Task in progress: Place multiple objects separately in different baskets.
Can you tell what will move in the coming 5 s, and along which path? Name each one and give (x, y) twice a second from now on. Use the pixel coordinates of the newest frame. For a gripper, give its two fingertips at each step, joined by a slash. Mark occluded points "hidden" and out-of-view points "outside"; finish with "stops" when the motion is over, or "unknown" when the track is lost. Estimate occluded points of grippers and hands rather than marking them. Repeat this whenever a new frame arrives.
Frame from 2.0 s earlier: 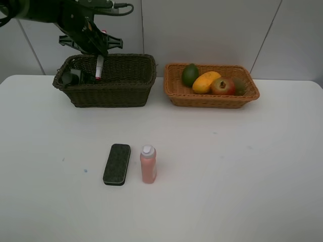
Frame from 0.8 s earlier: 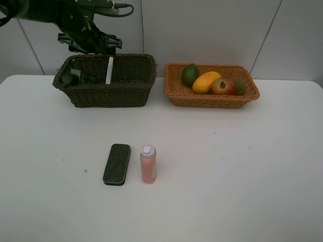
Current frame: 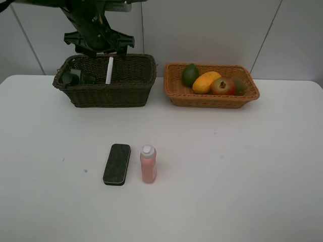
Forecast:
black robot gripper: (92, 57)/(123, 57) (107, 76)/(142, 74) (107, 117)/(142, 115) (106, 140)/(140, 137) (106, 159)/(140, 157) (100, 164)/(134, 164) (99, 167)/(133, 167) (101, 166)/(132, 166) (102, 165)/(131, 165) (107, 166)/(130, 166) (107, 166)/(130, 166)

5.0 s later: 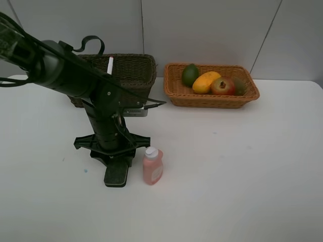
black and blue board eraser: (118, 166) (119, 160) (120, 150) (129, 115) (123, 77) (112, 47) (110, 50) (109, 55) (119, 67) (135, 88) (135, 88)
black robot gripper: (107, 166)/(130, 166) (108, 160)/(131, 160) (108, 149)/(133, 149) (118, 115)/(141, 114) (113, 80)/(133, 77) (104, 54)/(120, 52) (104, 58)/(119, 54) (104, 63)/(119, 58) (101, 64)/(119, 58) (99, 64)/(121, 58) (112, 63)/(135, 59)

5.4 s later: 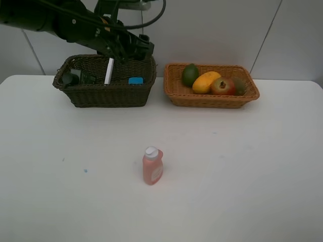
pink bottle with white cap: (152, 166) (152, 166) (152, 166) (152, 166) (152, 166) (152, 166) (152, 166) (152, 167) (157, 167) (161, 156) (164, 144)
black robot gripper: (123, 62)/(147, 60) (134, 86)/(166, 90) (138, 118)/(174, 128) (136, 138)/(173, 152) (136, 155)/(170, 170) (136, 161)/(169, 177) (136, 162)/(168, 178) (140, 163)/(165, 176) (145, 164)/(161, 171) (149, 152)/(165, 159) (153, 140)/(169, 148)

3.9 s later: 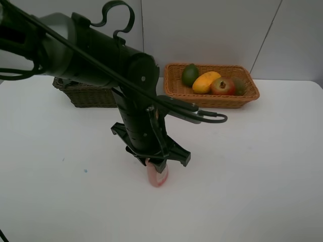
pink bottle with white cap: (156, 169) (160, 158) (164, 146) (164, 127) (148, 77) (125, 53) (115, 56) (113, 62) (116, 65) (119, 75) (119, 75)
black robot gripper: (145, 166)/(160, 173) (148, 154)/(164, 161) (152, 142)/(168, 150) (153, 122)/(169, 130) (138, 73)/(154, 80) (115, 51)/(130, 55) (106, 54)/(119, 57) (105, 61)/(118, 64) (106, 61)/(121, 65) (99, 59)/(126, 65) (95, 55)/(124, 61)

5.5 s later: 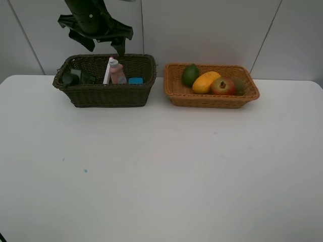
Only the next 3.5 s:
black robot gripper: (92, 51)/(122, 56) (75, 64)/(95, 67) (59, 76)/(69, 78) outside outside outside outside outside

